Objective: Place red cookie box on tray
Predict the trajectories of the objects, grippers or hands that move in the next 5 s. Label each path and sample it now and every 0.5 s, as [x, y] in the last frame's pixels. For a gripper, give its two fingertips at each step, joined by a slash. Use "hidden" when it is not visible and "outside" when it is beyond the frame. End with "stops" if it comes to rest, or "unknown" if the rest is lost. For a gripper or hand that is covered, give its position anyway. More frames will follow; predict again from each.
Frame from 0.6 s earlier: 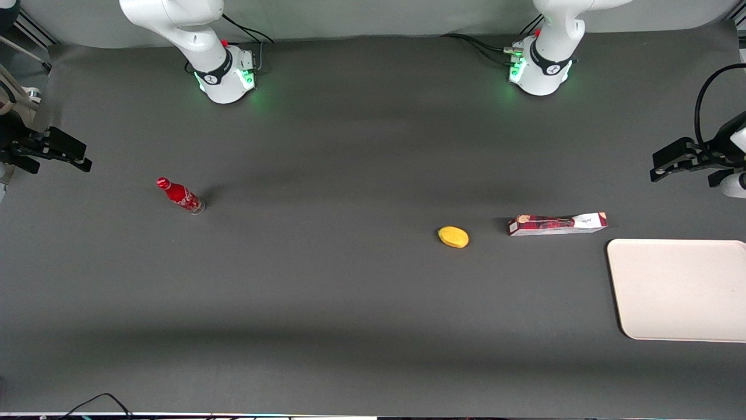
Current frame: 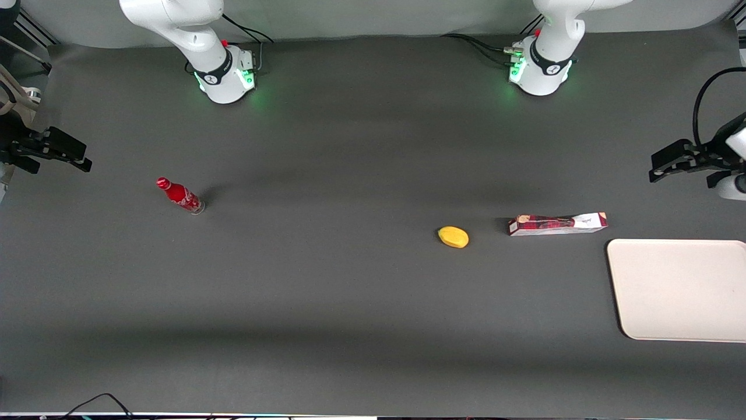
red cookie box: [558, 224] [558, 224] [558, 224] [558, 224] [558, 224] [559, 226] [560, 228] [581, 238] [658, 263] [742, 270] [744, 261]
gripper: [651, 178]/[704, 184] [625, 183]/[668, 204] [610, 199]/[632, 235] [579, 208]/[593, 241] [553, 210]/[564, 241] [549, 211]/[557, 240] [555, 225]/[557, 231] [561, 234]/[563, 238] [656, 259]/[661, 262] outside outside

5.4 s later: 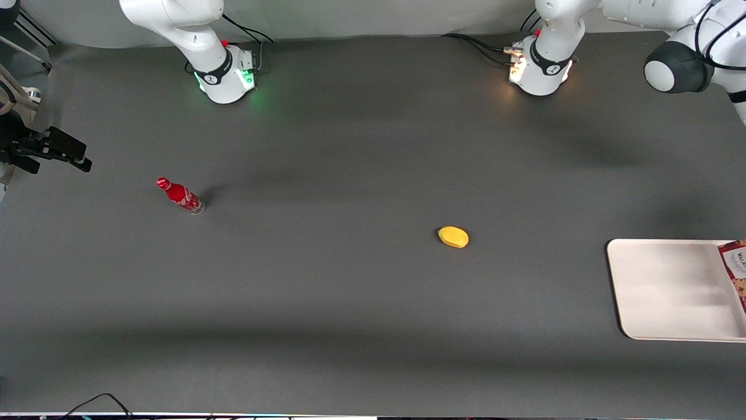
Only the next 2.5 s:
gripper: outside [745, 290]/outside outside [730, 290]/outside [692, 289]/[732, 293] [675, 198]/[723, 195]

